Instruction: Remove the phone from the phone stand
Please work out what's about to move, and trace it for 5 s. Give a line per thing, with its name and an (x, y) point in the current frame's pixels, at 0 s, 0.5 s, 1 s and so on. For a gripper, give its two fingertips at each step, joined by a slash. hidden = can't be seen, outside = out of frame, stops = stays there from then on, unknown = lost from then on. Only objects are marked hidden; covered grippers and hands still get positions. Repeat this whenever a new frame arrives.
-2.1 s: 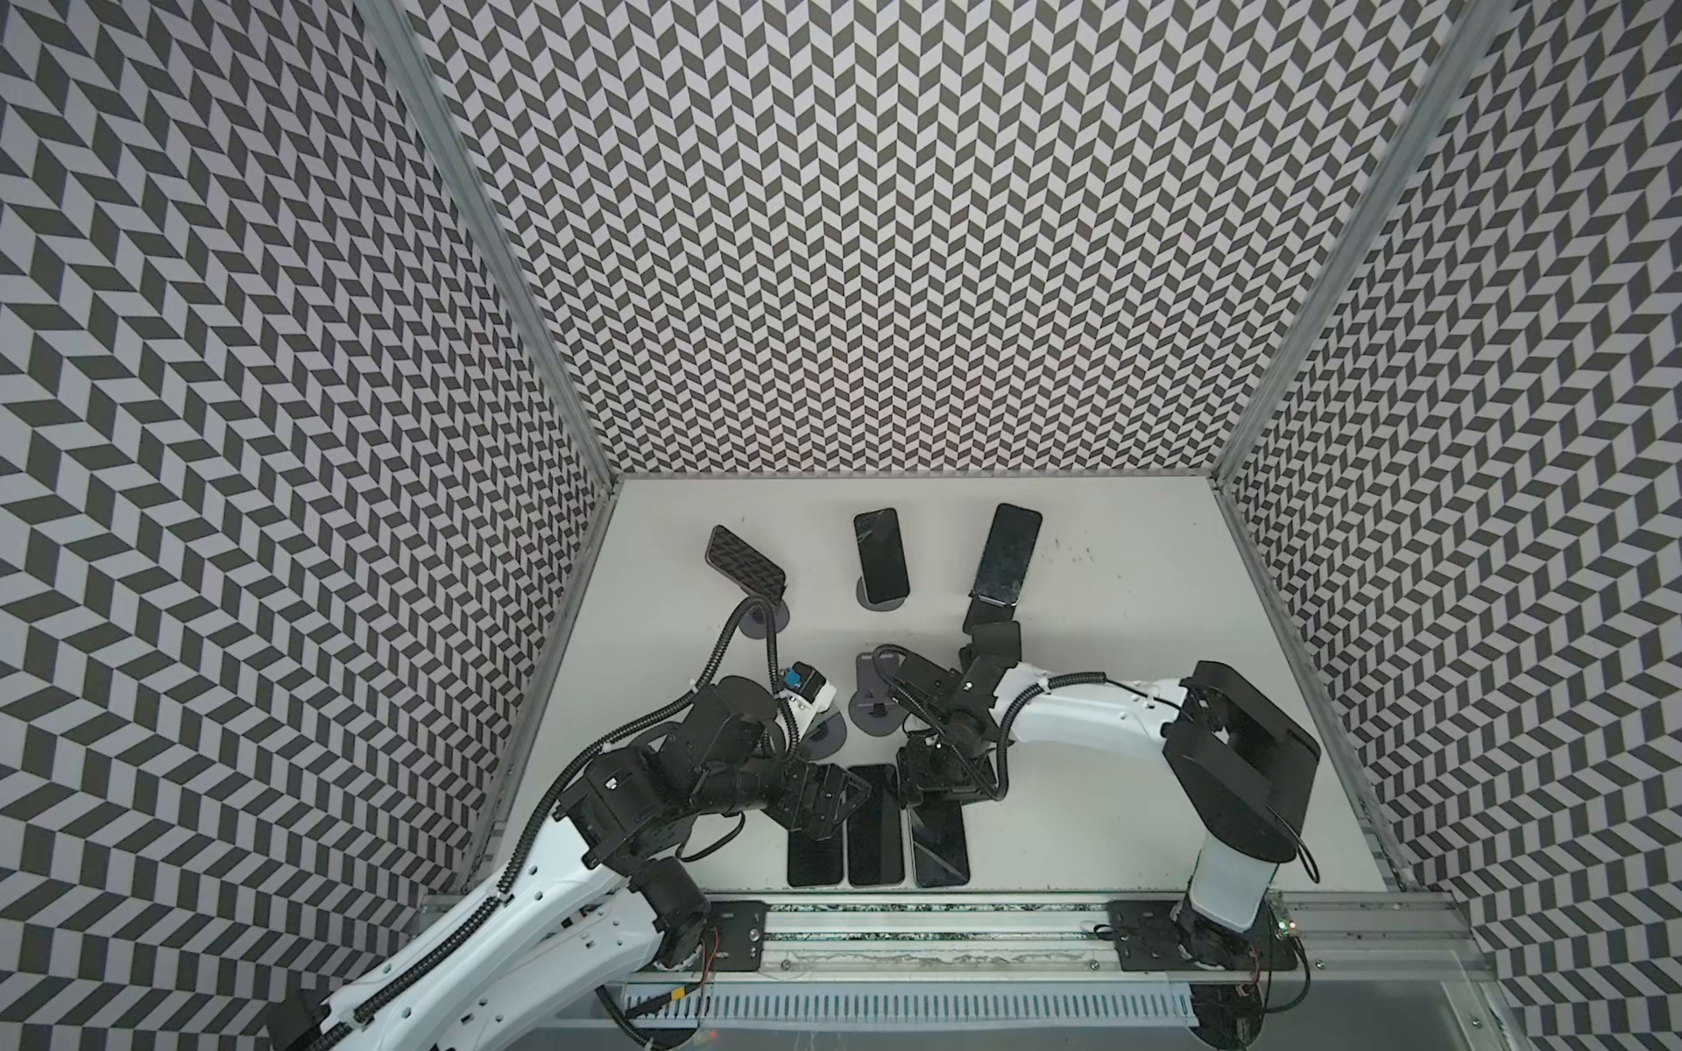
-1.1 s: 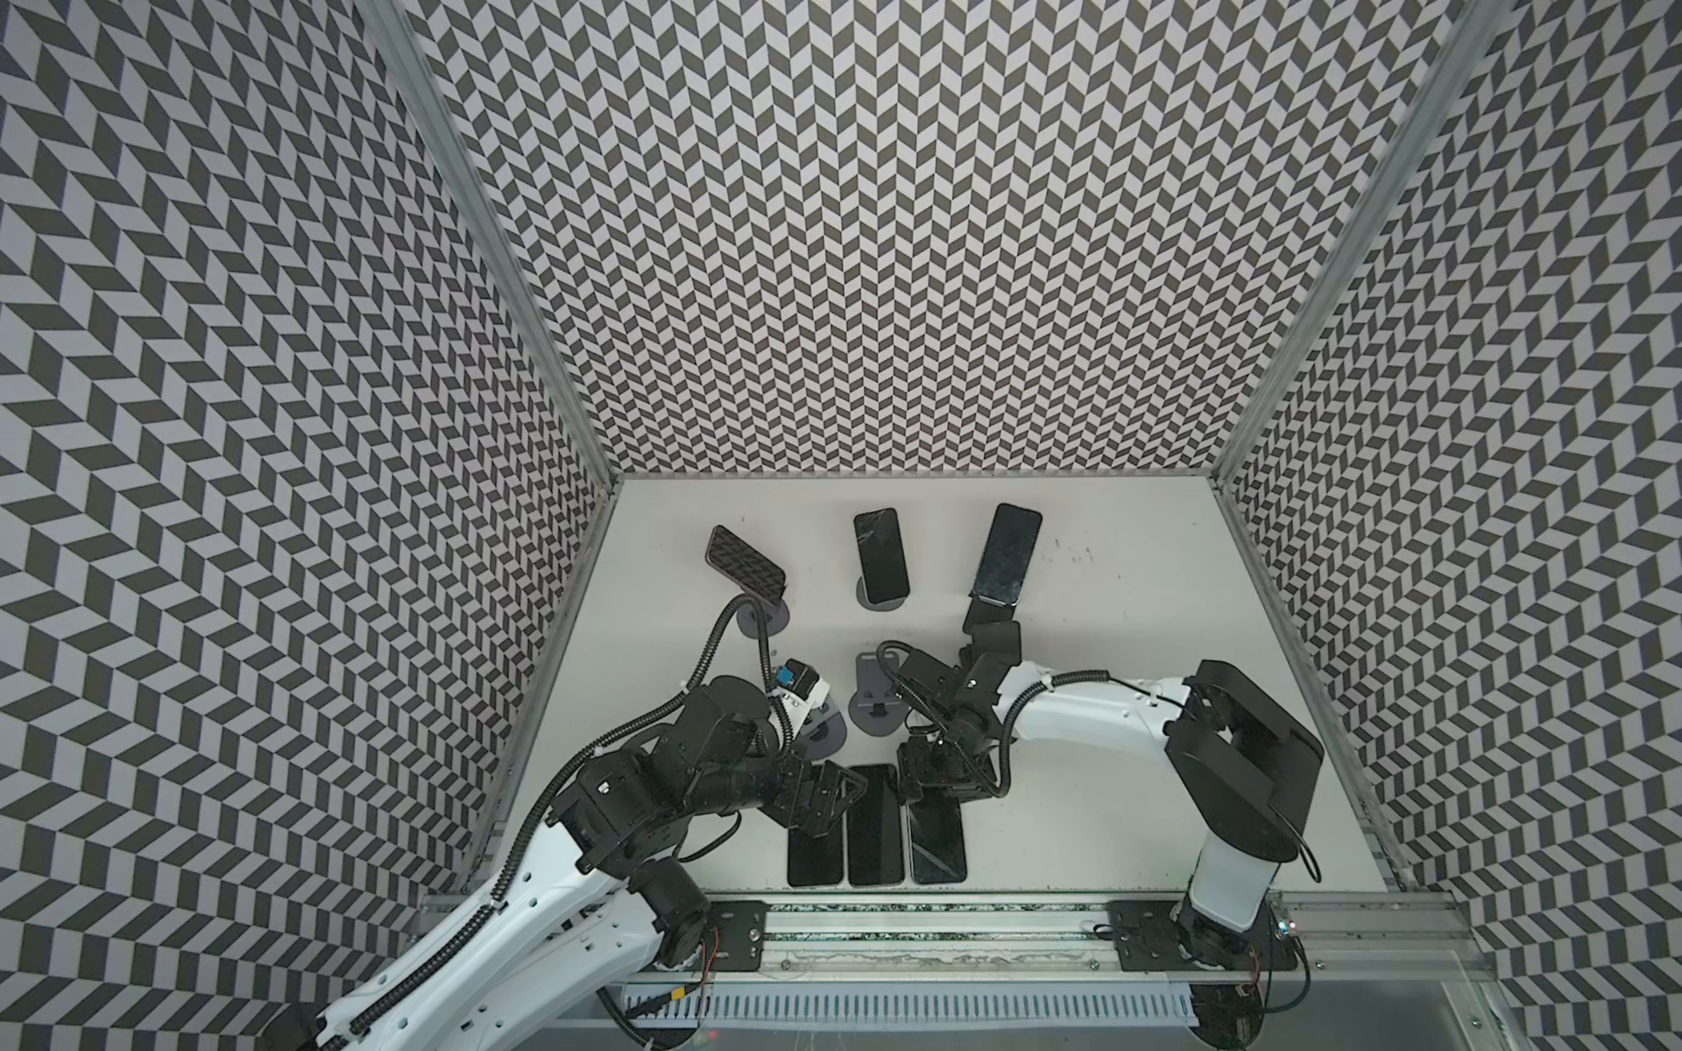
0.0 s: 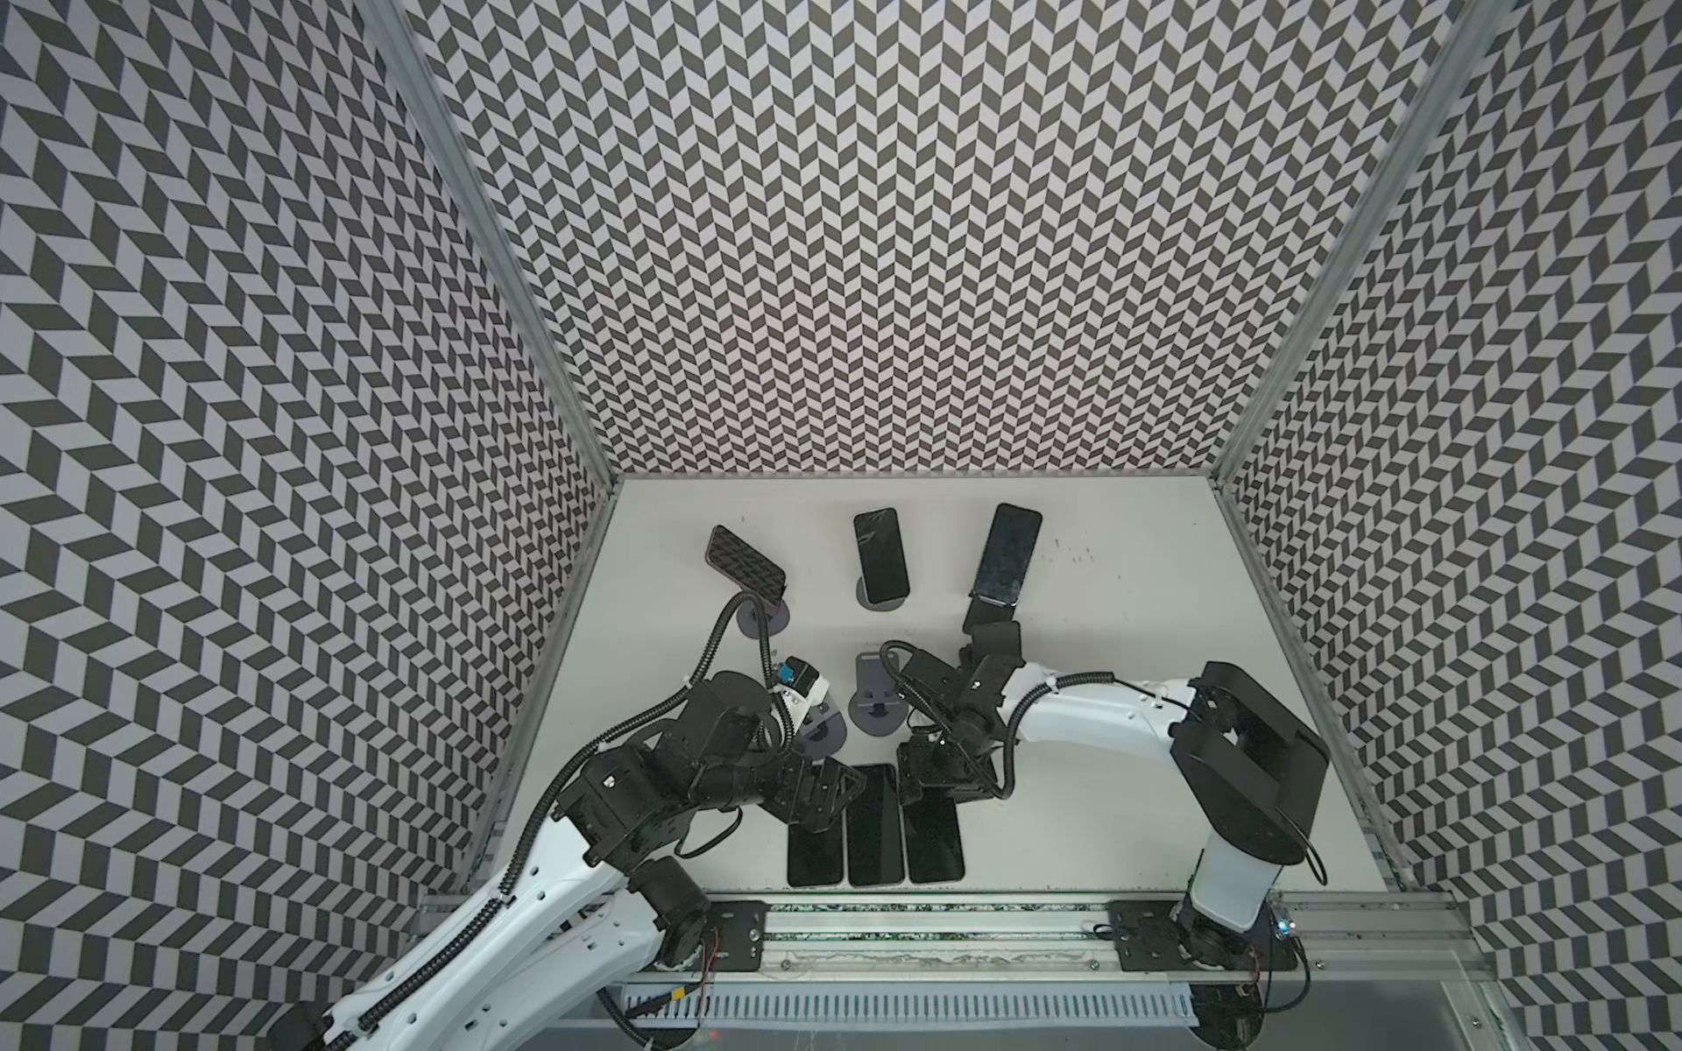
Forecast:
left gripper: (844, 778)/(867, 786) (844, 778)/(867, 786) (844, 778)/(867, 786) (849, 741)/(880, 762) (878, 707)/(909, 728) (910, 668)/(943, 690) (929, 644)/(961, 668) (941, 631)/(970, 654) stops
right gripper: (901, 796)/(967, 794) (902, 792)/(968, 790) (904, 783)/(970, 780) (928, 754)/(993, 751) (964, 702)/(1030, 699) (963, 668)/(1029, 667) (964, 651)/(1028, 651) stops

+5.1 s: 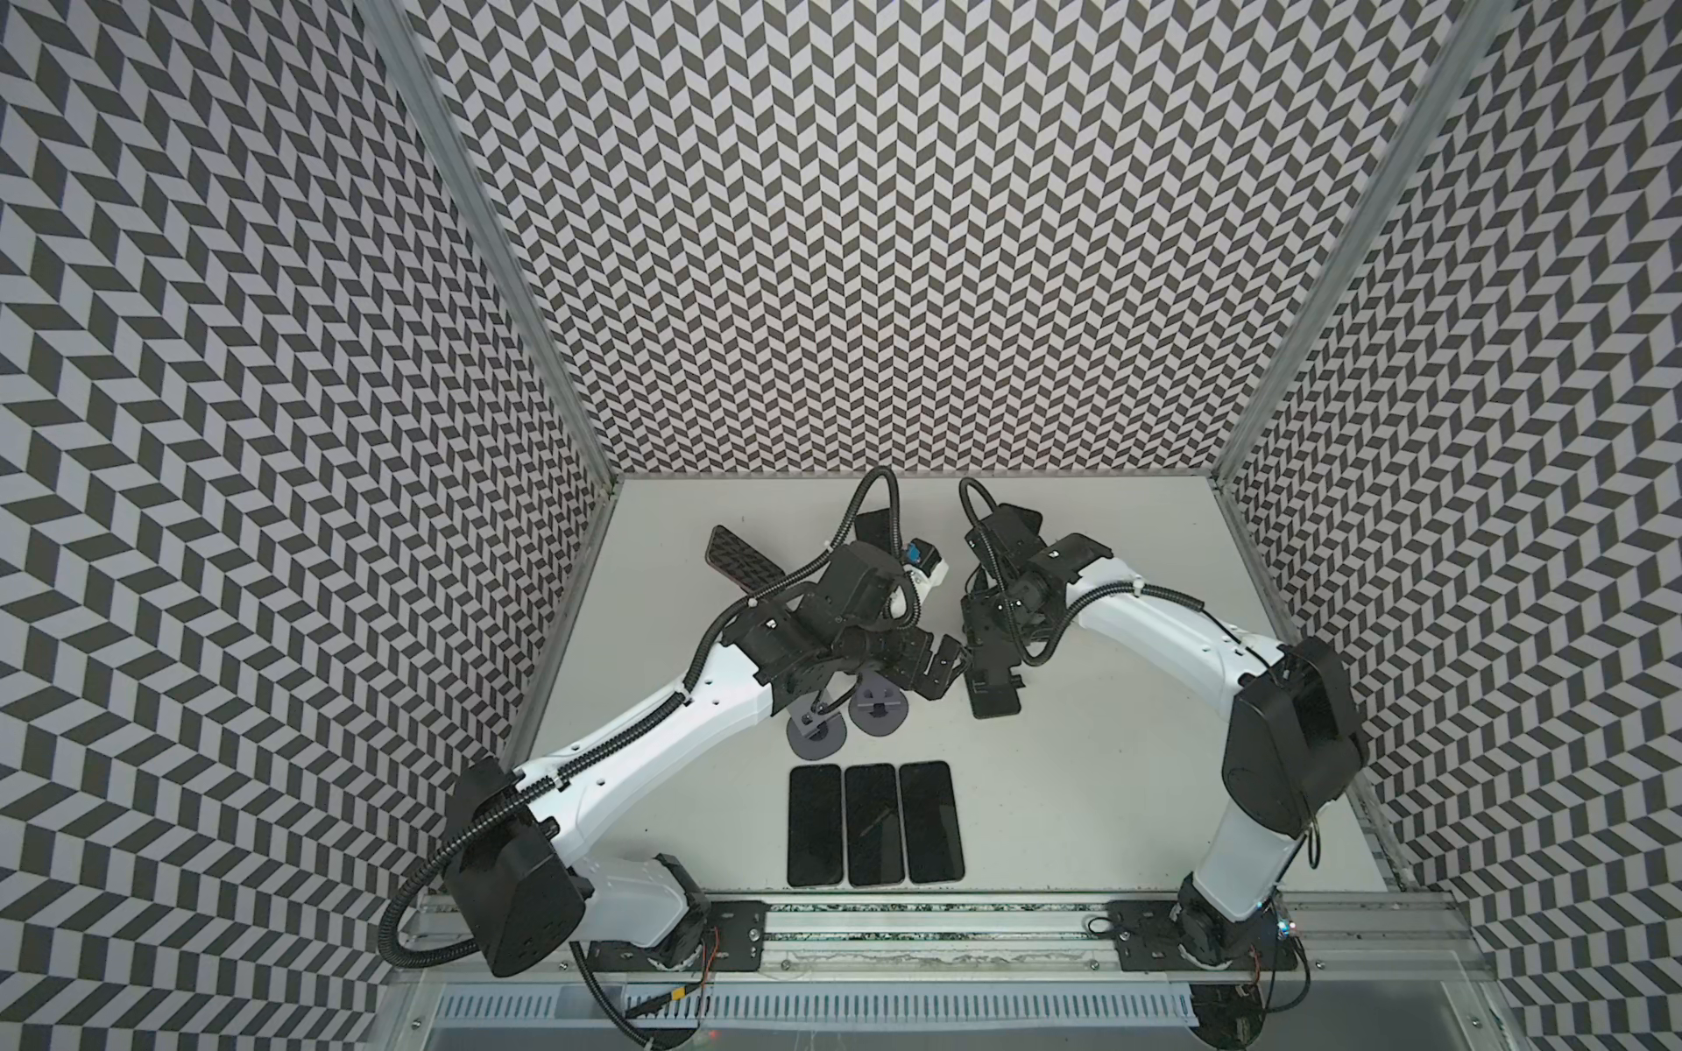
black folding phone stand: (993, 667) (1005, 666) (1015, 665) (1025, 667) (1039, 667) (1068, 664) (1114, 648) (1153, 634) stops
right gripper: (967, 646)/(1020, 646) (980, 644)/(1032, 644) (991, 641)/(1044, 641) (999, 643)/(1054, 643) (1013, 644)/(1068, 644) (1042, 640)/(1097, 640) (1089, 625)/(1144, 627) (1130, 611)/(1186, 616) (1126, 613)/(1189, 619) (1123, 603)/(1194, 611) (1112, 587)/(1180, 595)

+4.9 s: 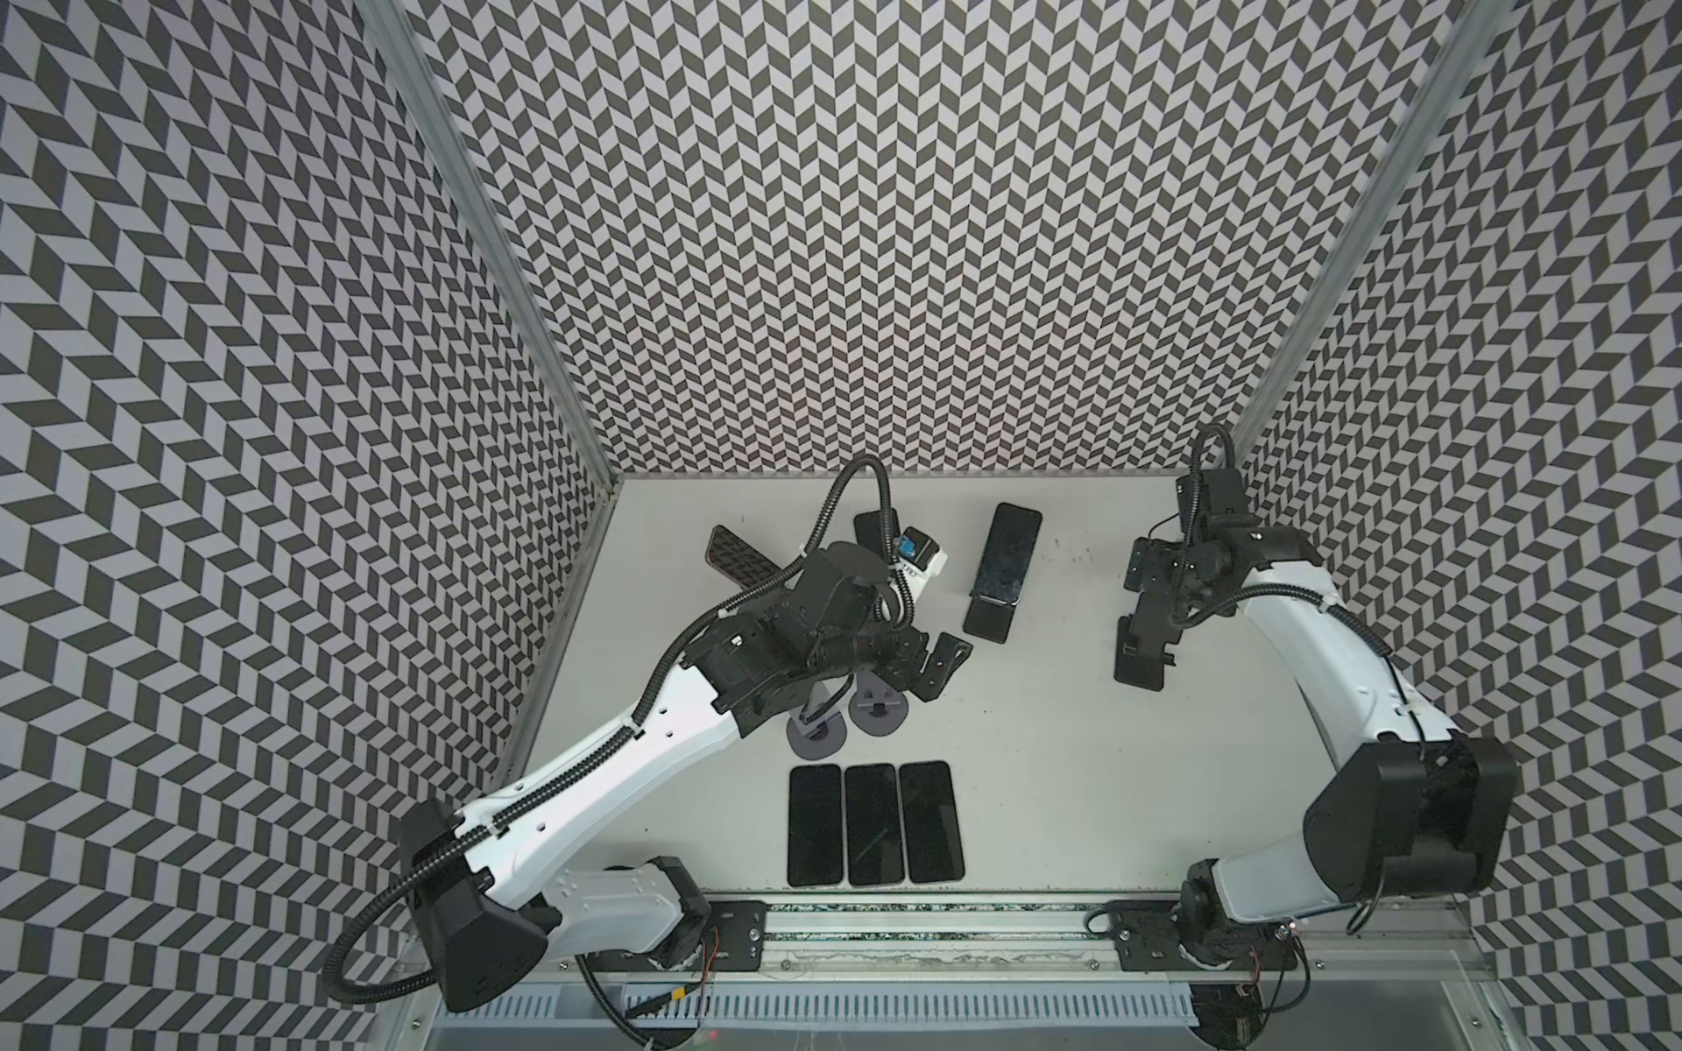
left gripper: (943, 631)/(972, 652) (907, 626)/(946, 637) (888, 613)/(933, 619) (895, 589)/(941, 598) (901, 564)/(948, 576) (899, 568)/(946, 581) (899, 584)/(946, 597) stops
right gripper: (1127, 589)/(1196, 596) (1050, 582)/(1117, 590) (998, 572)/(1064, 580) (983, 556)/(1051, 564) (968, 540)/(1038, 548) (957, 532)/(1028, 540) (960, 532)/(1031, 540) stops

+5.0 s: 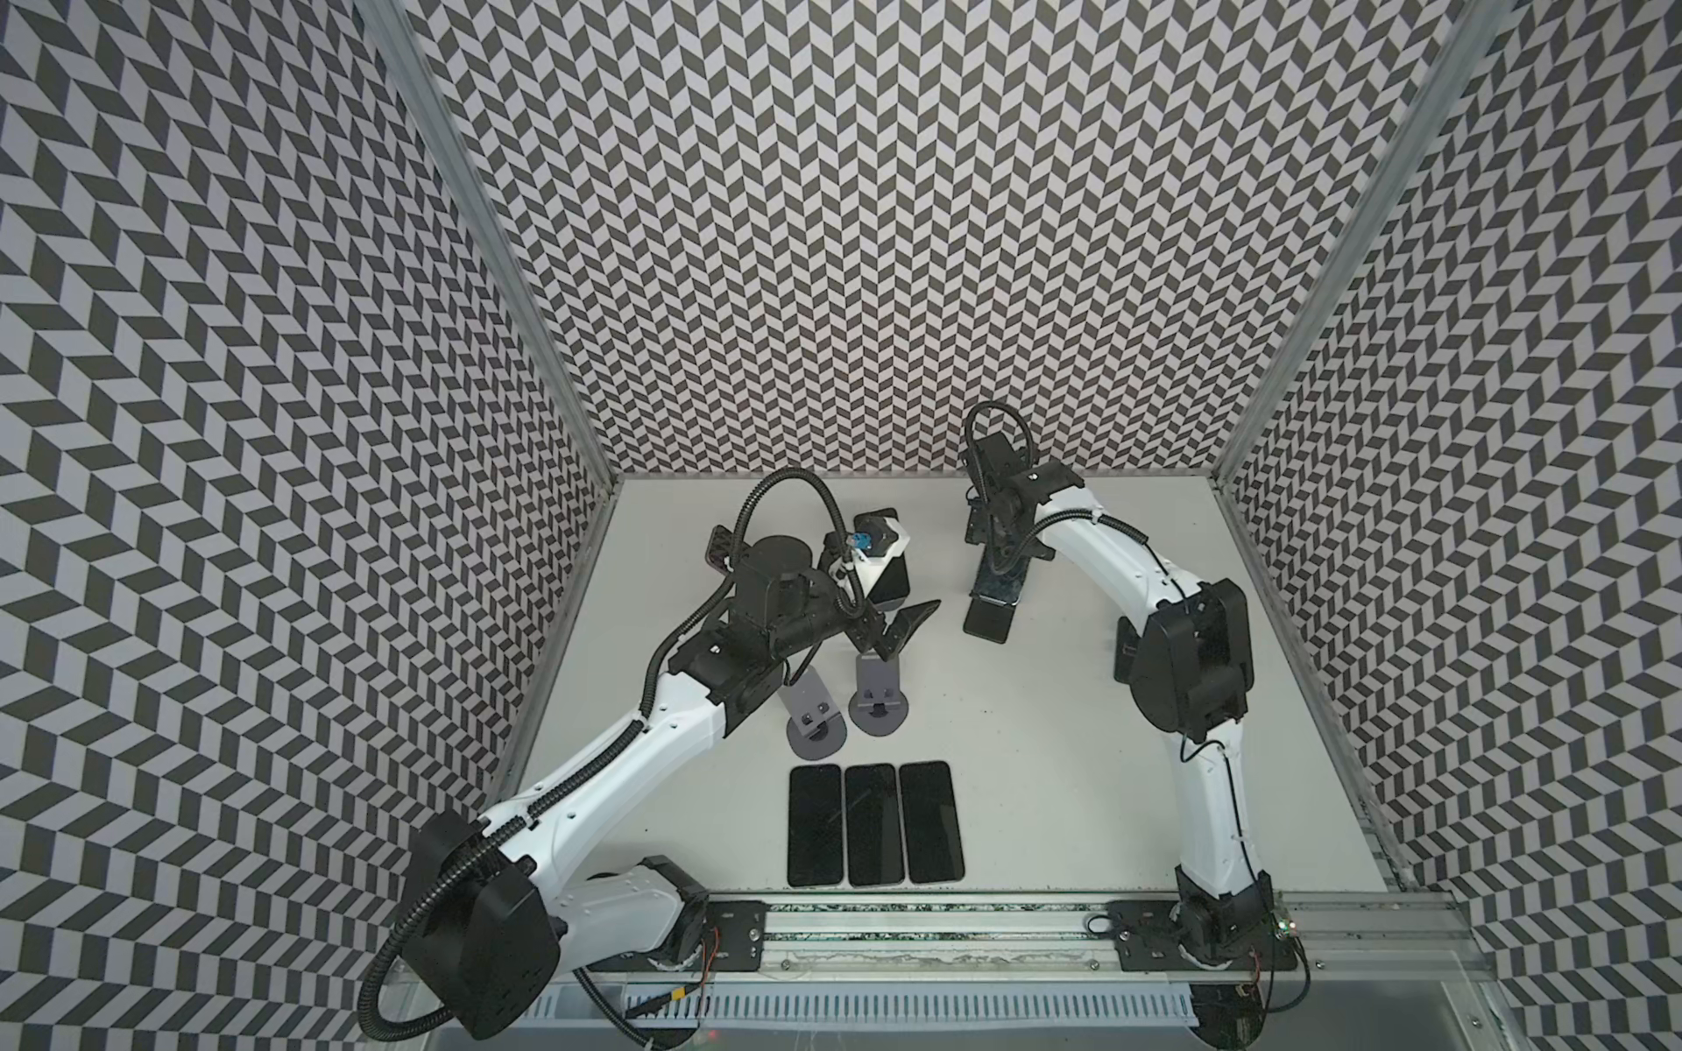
dark blue smartphone: (1007, 554) (1007, 554) (1007, 554) (1007, 548) (1009, 538) (1015, 544) (1030, 593) (1041, 653) (1028, 686) (1013, 711) (1009, 754)
left gripper: (896, 589)/(941, 602) (896, 589)/(941, 602) (896, 589)/(941, 602) (893, 584)/(937, 596) (887, 577)/(931, 588) (886, 568)/(931, 579) (932, 610)/(972, 619) (986, 678)/(1017, 685) (990, 725)/(1015, 730) (957, 750)/(990, 755) (912, 762)/(957, 775)
right gripper: (967, 541)/(1038, 549) (971, 541)/(1036, 549) (978, 541)/(1034, 549) (981, 534)/(1035, 542) (983, 523)/(1038, 530) (989, 529)/(1044, 535) (1003, 577)/(1058, 581) (1014, 636)/(1070, 639) (1002, 667)/(1057, 669) (986, 689)/(1042, 692) (980, 730)/(1038, 733)

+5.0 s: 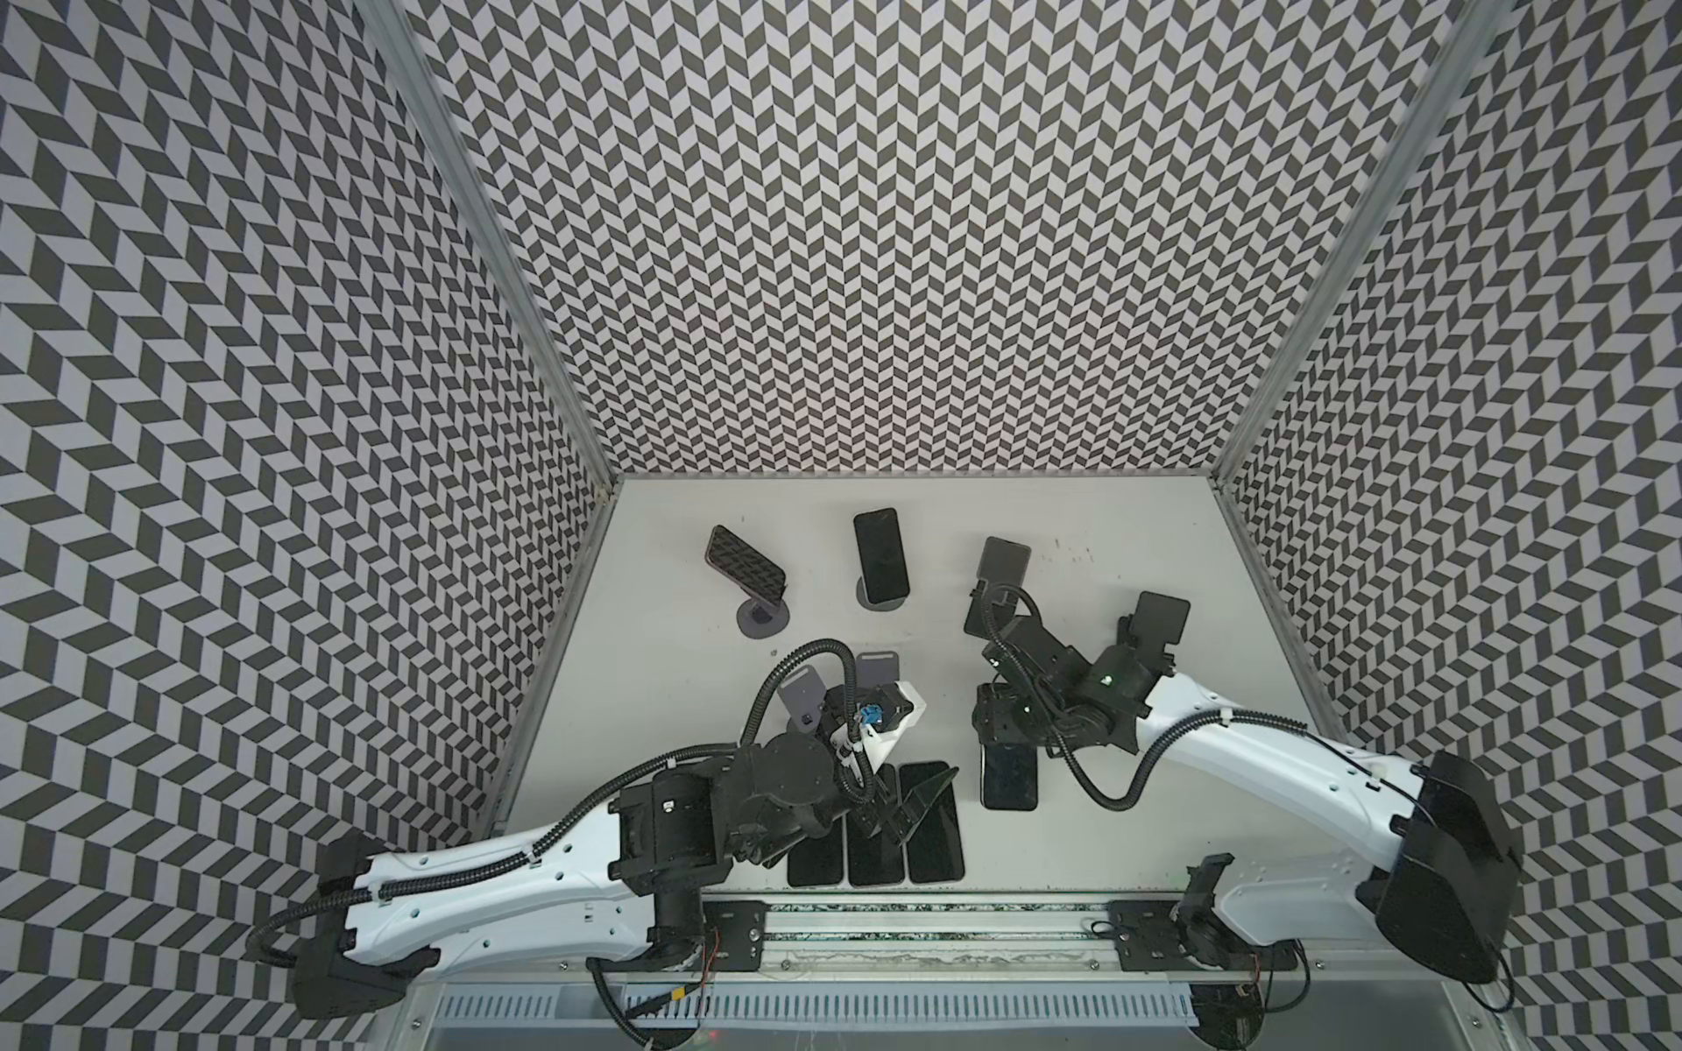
dark blue smartphone: (1009, 754) (1004, 767) (999, 794) (995, 804) (993, 810) stops
left gripper: (912, 762)/(957, 775) (904, 772)/(949, 788) (891, 772)/(936, 791) (885, 775)/(927, 795) (883, 775)/(925, 796) (883, 775)/(925, 796) (885, 775)/(927, 795) (894, 774)/(935, 791) (904, 770)/(942, 785) (902, 744)/(936, 754) (843, 654)/(875, 661)
right gripper: (980, 730)/(1038, 733) (975, 744)/(1033, 744) (970, 770)/(1028, 770) (964, 780)/(1023, 780) (961, 787)/(1022, 786) (961, 792)/(1021, 790) (966, 799)/(1028, 796) (961, 795)/(1029, 792) (957, 786)/(1027, 780) (958, 756)/(1023, 746) (954, 706)/(1002, 688)

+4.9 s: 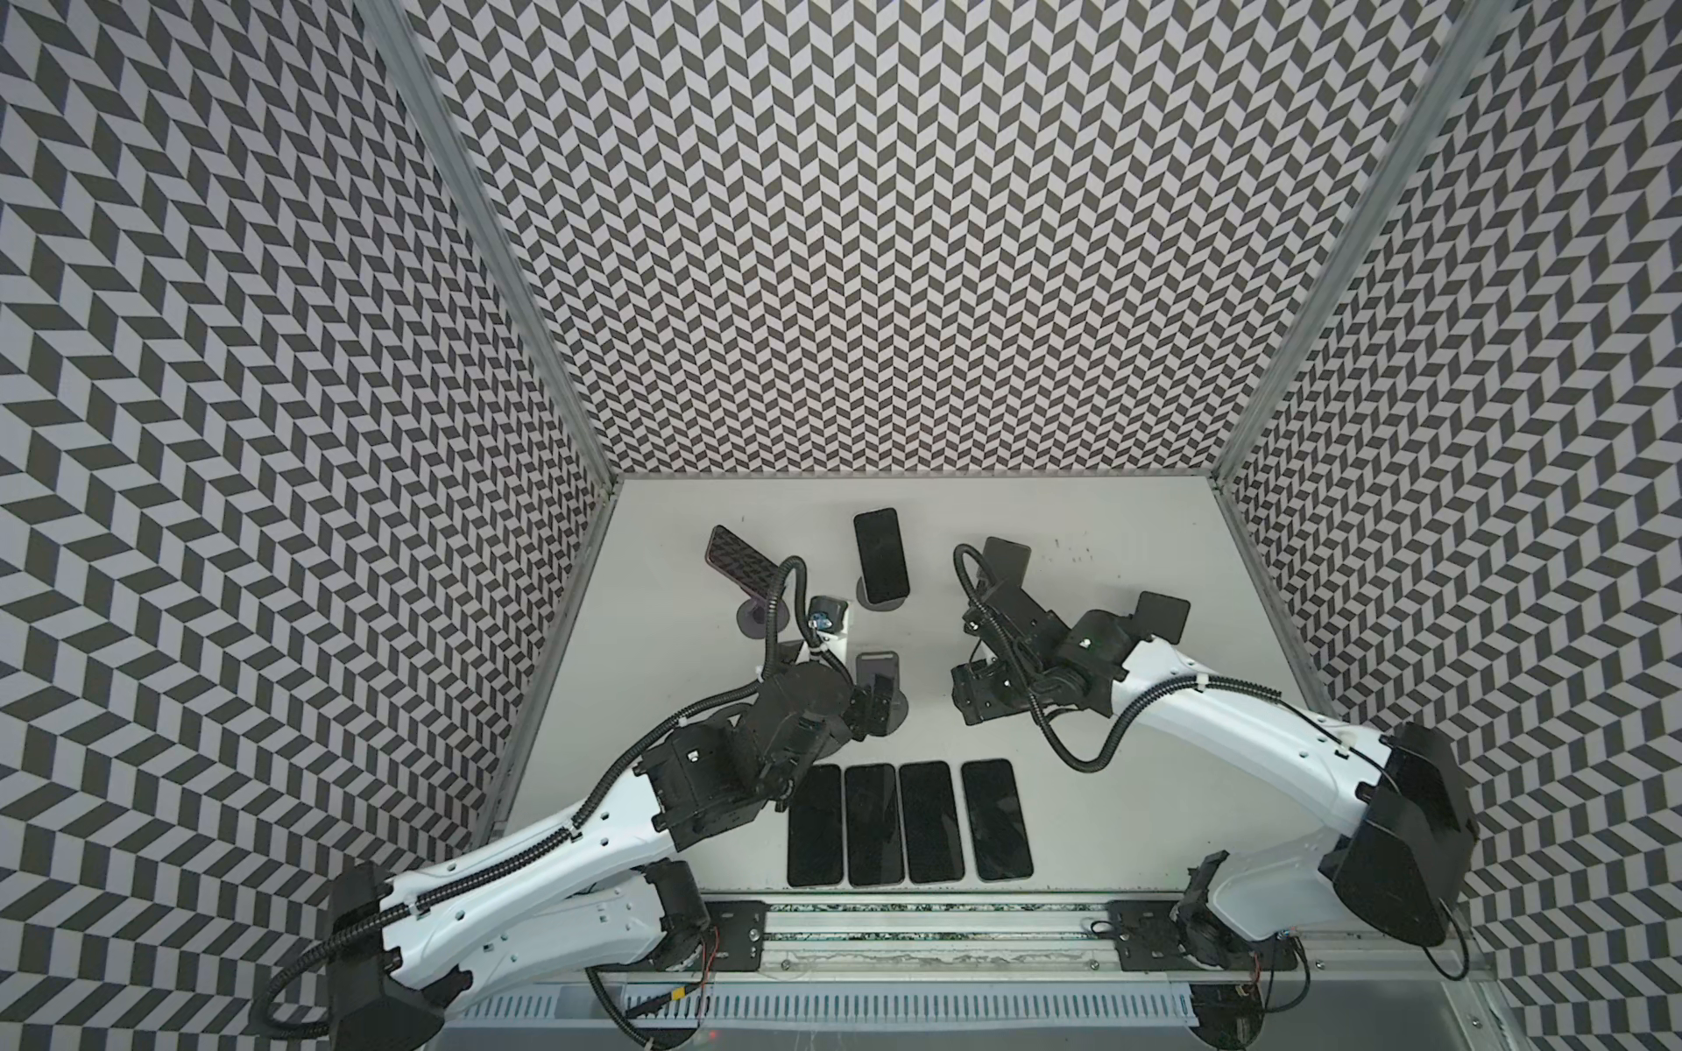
left gripper: (862, 673)/(893, 678) (768, 578)/(801, 595) (730, 581)/(765, 600) (728, 620)/(752, 628) (732, 619)/(756, 628) (736, 610)/(760, 620) (739, 602)/(760, 615) stops
right gripper: (962, 720)/(1017, 704) (925, 652)/(943, 625) (899, 627)/(893, 593) (888, 623)/(878, 591) stops

